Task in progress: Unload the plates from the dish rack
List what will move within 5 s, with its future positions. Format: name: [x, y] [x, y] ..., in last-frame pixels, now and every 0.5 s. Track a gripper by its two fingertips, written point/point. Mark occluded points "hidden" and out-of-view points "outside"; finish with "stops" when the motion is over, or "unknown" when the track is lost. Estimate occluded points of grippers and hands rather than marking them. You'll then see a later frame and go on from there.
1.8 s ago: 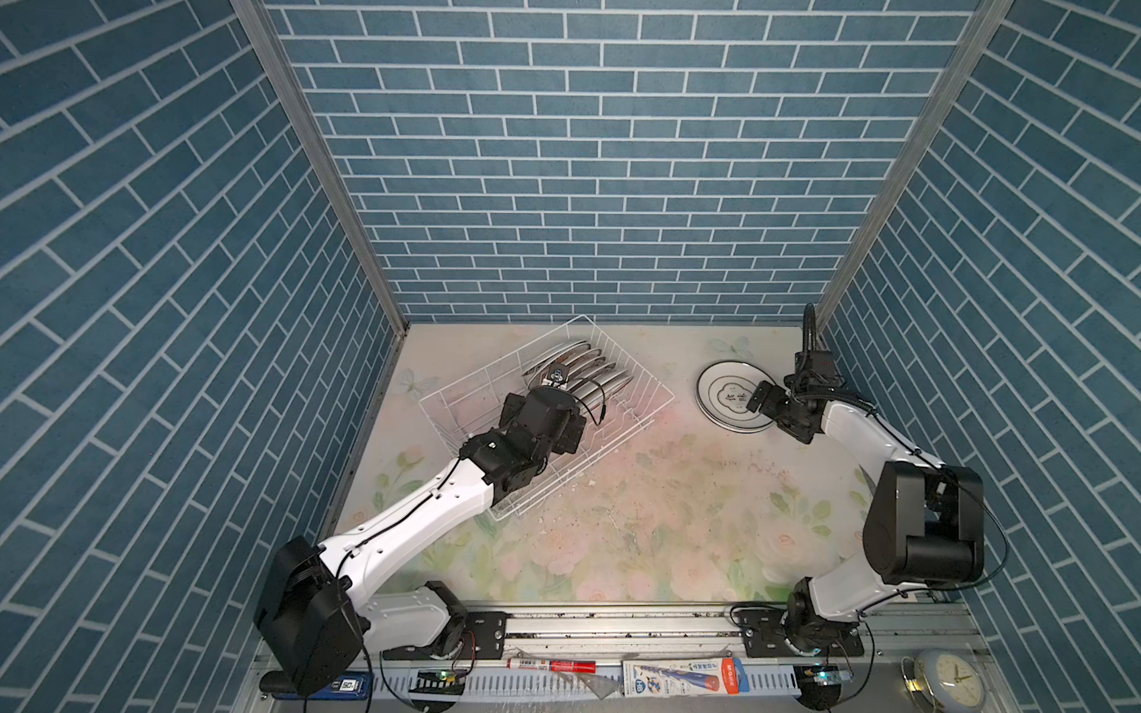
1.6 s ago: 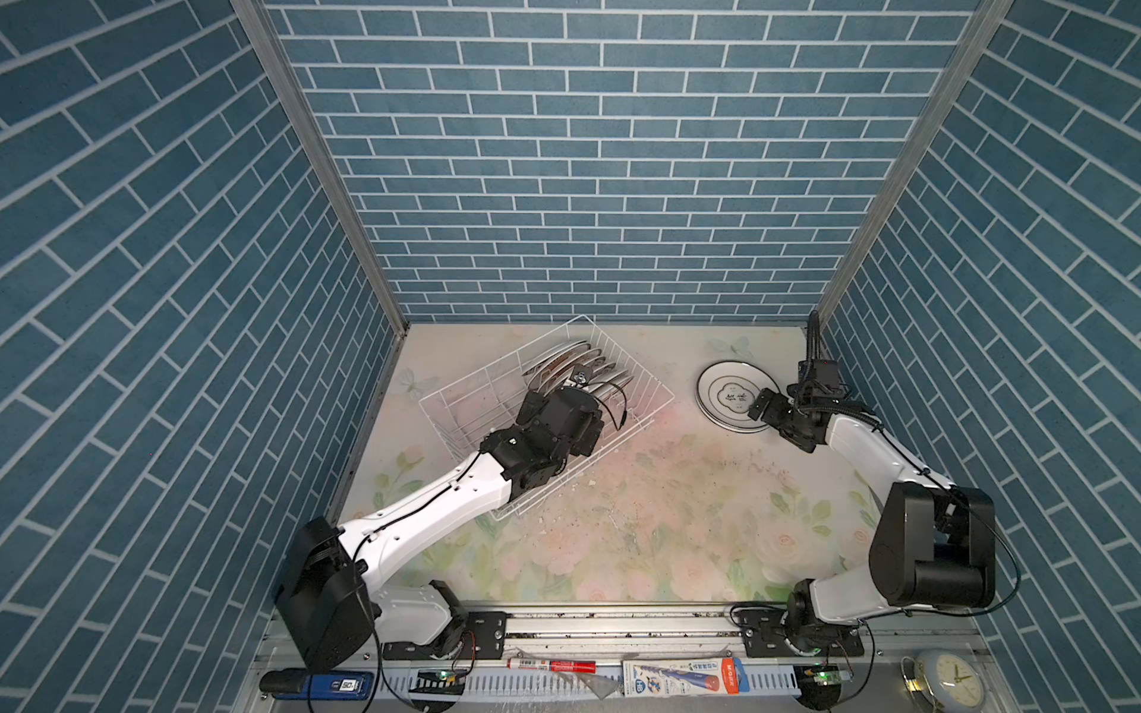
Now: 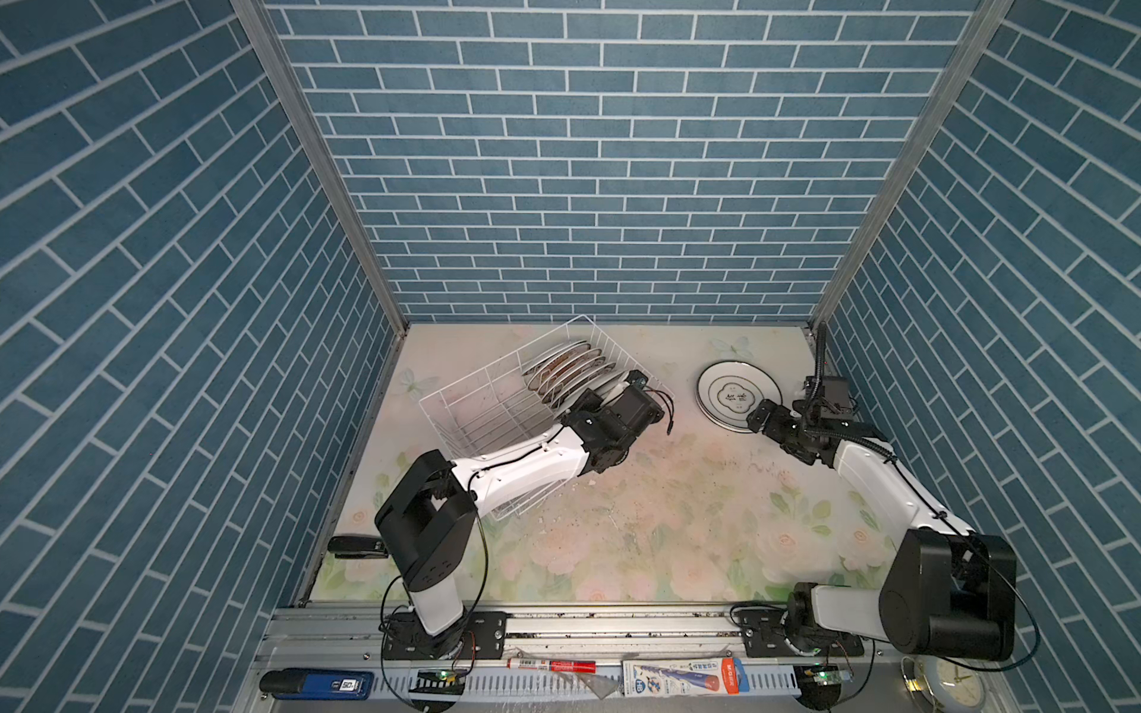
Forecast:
white plate with red characters: [599, 396] [599, 396] [599, 396] [599, 396] [599, 396] [599, 396] [599, 395] [600, 395] [601, 394] [614, 401] [630, 410]

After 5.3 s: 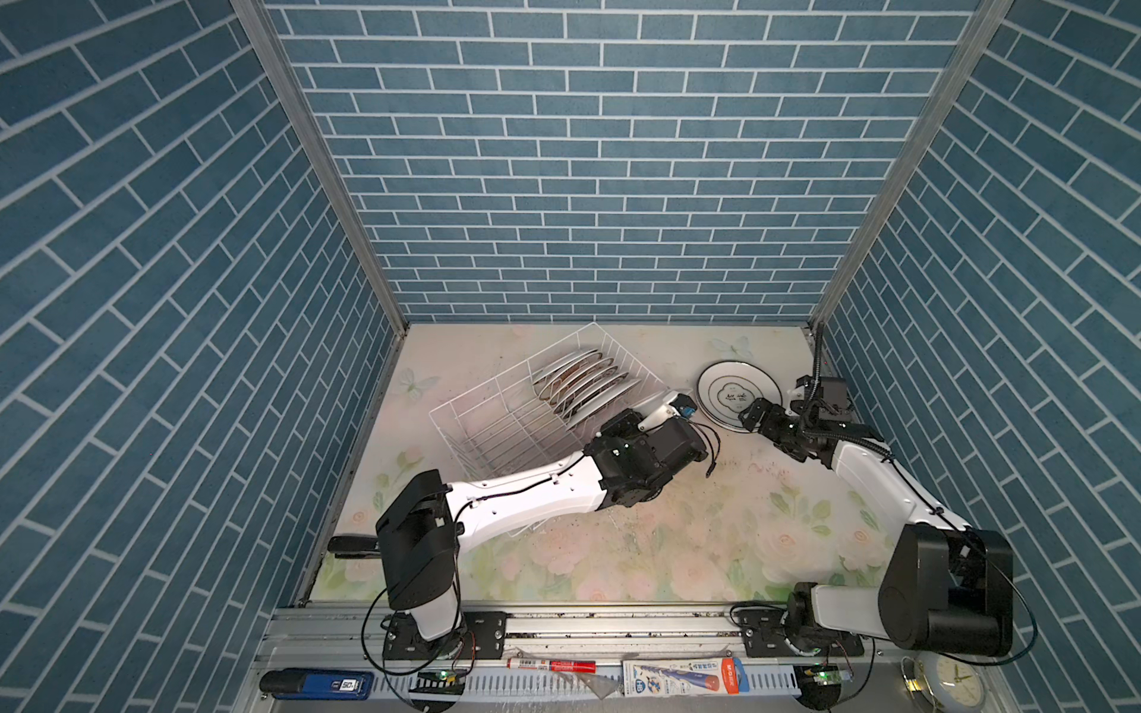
white plate with red characters: [640, 415] [648, 390] [659, 393] [666, 398] [674, 397] [686, 399] [695, 395] [704, 392] [754, 397] [788, 400] [777, 396]
robot's left gripper: [626, 411]/[628, 413] [622, 405]/[625, 408] [616, 407]/[619, 408] [630, 412]/[633, 412] [643, 415]/[646, 415] [654, 417]/[657, 417] [660, 413]/[665, 411] [634, 408]/[656, 406] [570, 398]/[612, 401] [549, 401]/[597, 408] [544, 402]/[592, 410]
robot's right gripper: [743, 413]/[776, 435] [743, 410]/[775, 432] [729, 403]/[750, 416] [705, 417]/[716, 416] [702, 412]/[710, 411] [703, 406]/[704, 406] [707, 405]/[708, 405] [725, 400]/[727, 401] [785, 398]/[788, 400] [806, 408]/[809, 411] [786, 405]/[789, 408]

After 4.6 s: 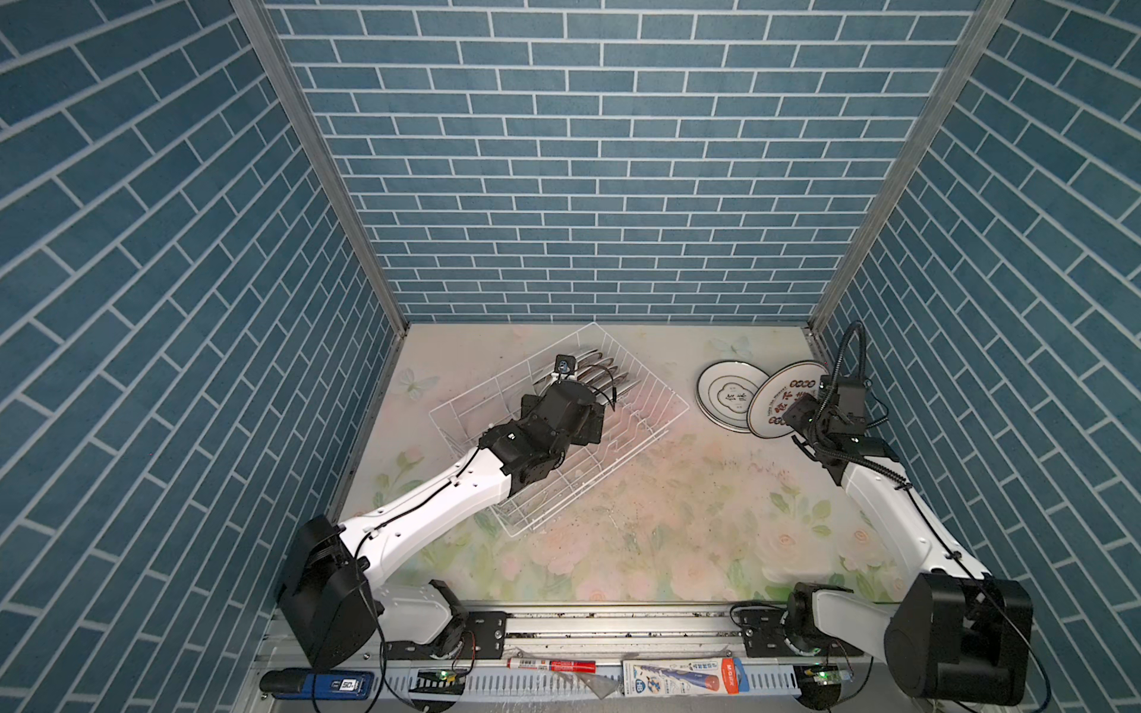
white plate with red characters: [788, 399] [774, 395] [761, 393] [748, 393] [739, 392] stops
robot's left gripper: [545, 401]/[594, 408] [548, 402]/[596, 410] [547, 401]/[595, 410] [543, 405]/[591, 415] [538, 404]/[586, 414] [535, 400]/[583, 413] [570, 406]/[612, 429] [588, 403]/[616, 424] [589, 399]/[613, 417] [589, 400]/[606, 413] [591, 398]/[604, 408]
robot's right gripper: [803, 408]/[807, 411] [784, 403]/[787, 406] [776, 400]/[780, 407] [771, 403]/[779, 415] [763, 405]/[774, 420] [760, 396]/[789, 424] [762, 412]/[793, 440] stops

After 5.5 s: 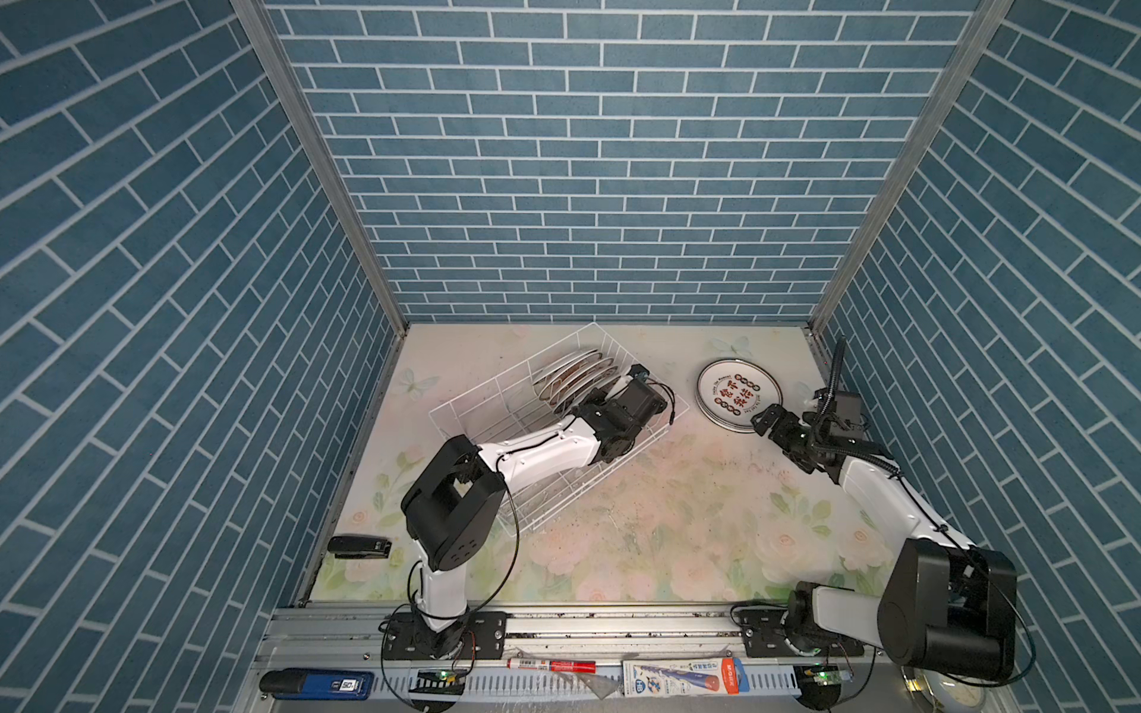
white wire dish rack: [556, 424] [563, 426] [565, 427] [569, 430] [576, 440] [587, 452] stops
white plate with red characters: [601, 399] [602, 396] [604, 397] [608, 399] [620, 412] [637, 423] [660, 426] [681, 429] [688, 406] [690, 385] [696, 383]
dark-rimmed white plate: [592, 390] [590, 389] [593, 390] [597, 392] [604, 403] [616, 414] stops
dark-rimmed white plate: [583, 383] [581, 383] [584, 384] [588, 387] [595, 396] [607, 406] [610, 408] [610, 408] [610, 408] hidden hidden
dark-rimmed white plate: [574, 376] [572, 378] [574, 379] [578, 381] [585, 389] [596, 397] [599, 399] [599, 399] [599, 399] hidden hidden
dark-rimmed white plate: [567, 369] [564, 371] [565, 372] [569, 374] [576, 380] [587, 388] [590, 390] [590, 390] [590, 390] hidden hidden
robot's left gripper: [594, 397]/[602, 402] [595, 398]/[598, 401] [594, 399]/[597, 401] [598, 399]/[601, 401] [609, 411]/[611, 413] [625, 425]/[627, 428] [638, 424]/[641, 427] [662, 431]/[664, 434] [661, 413]/[665, 416] [647, 397]/[651, 399] [662, 390]/[665, 390]
robot's right gripper: [755, 417]/[786, 443] [755, 416]/[785, 442] [752, 416]/[781, 442] [749, 417]/[776, 442] [748, 422]/[775, 447] [748, 419]/[775, 444] [747, 420]/[774, 444] [747, 420]/[774, 444] [753, 419]/[779, 438] [741, 408]/[755, 413] [722, 404]/[730, 405]

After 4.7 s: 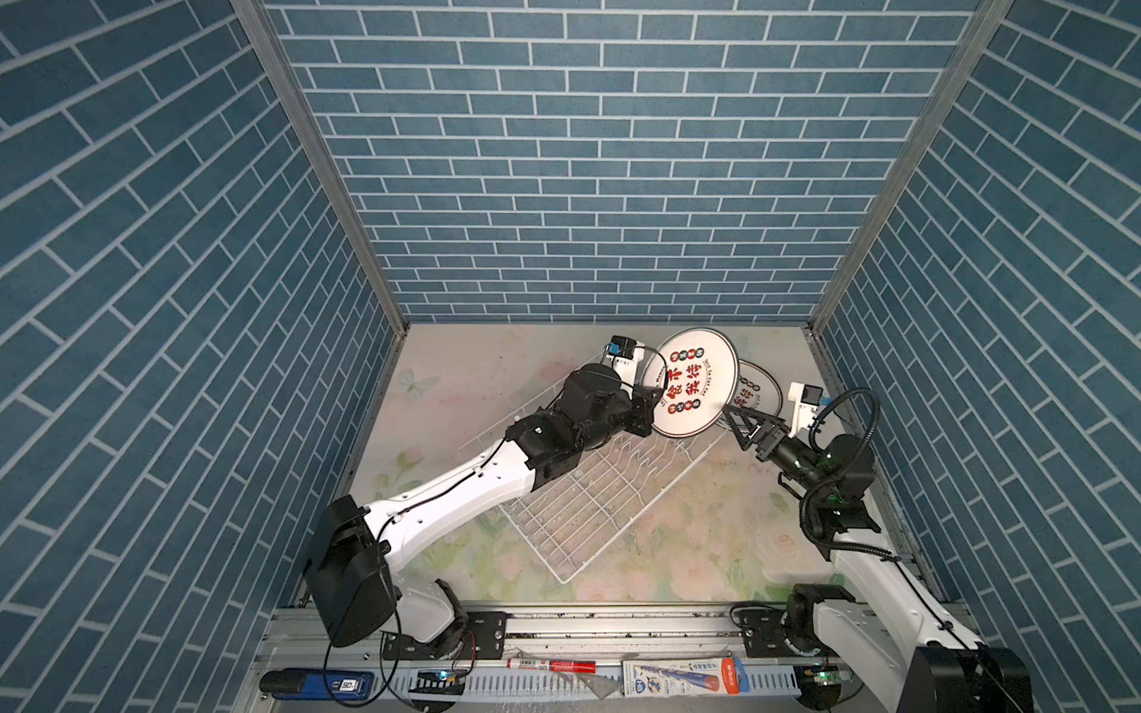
white plate with red characters: [692, 381] [699, 384] [707, 386] [711, 384] [731, 385] [772, 386] [777, 389] [765, 392] [758, 394] [748, 392] [738, 390]
robot's left gripper: [658, 391]/[661, 391] [667, 393]/[670, 393] [675, 398]/[678, 398] [671, 394]/[686, 394] [615, 379]/[646, 384] [539, 393]/[589, 401] [532, 399]/[581, 409] stops
robot's right gripper: [728, 408]/[740, 410] [721, 400]/[727, 401] [722, 394]/[723, 395] [726, 393]/[726, 394] [756, 383]/[757, 383] [797, 398]/[800, 400] [797, 393]/[800, 395] [786, 390]/[788, 393] [777, 398]/[783, 404] [772, 398]/[782, 409] [764, 399]/[781, 415]

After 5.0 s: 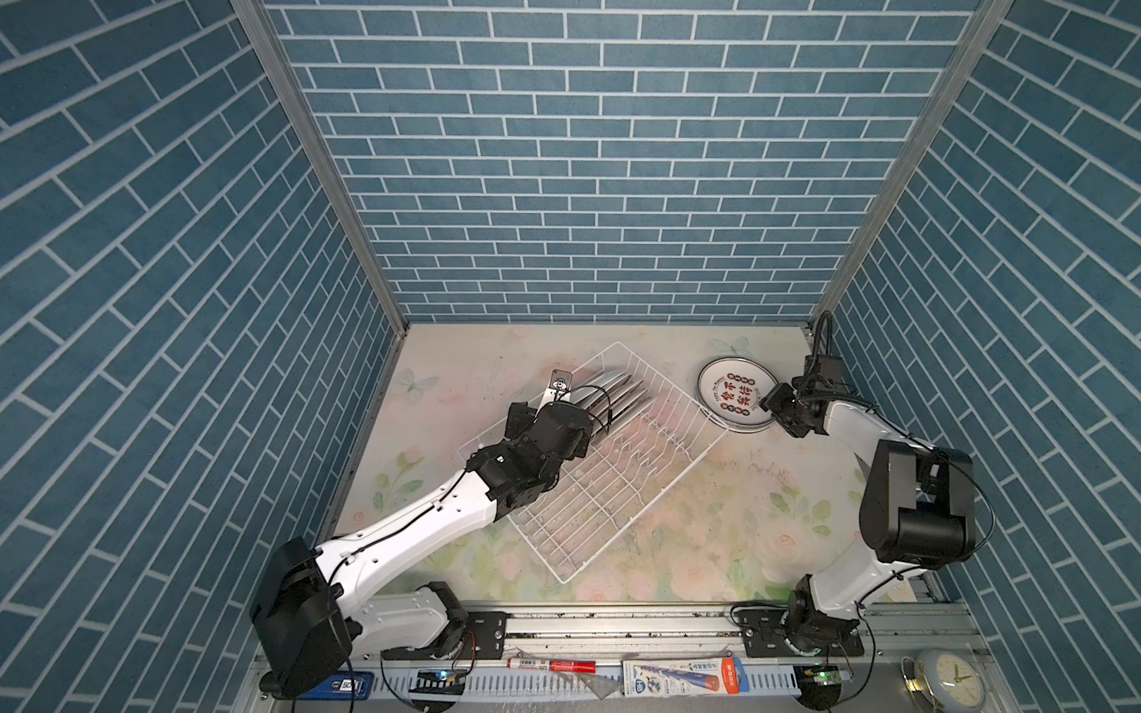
robot's left gripper: [530, 406]/[579, 417] [550, 411]/[595, 430] [605, 419]/[643, 448] [625, 419]/[648, 441] [623, 412]/[643, 431] [619, 409]/[636, 426] [618, 407]/[635, 423] [626, 410]/[643, 426] [628, 414]/[642, 429] [624, 411]/[637, 423] [622, 413]/[629, 420]
robot's right gripper: [764, 399]/[781, 415] [766, 392]/[797, 420] [764, 413]/[796, 441] [762, 416]/[793, 444] [761, 416]/[792, 443] stops

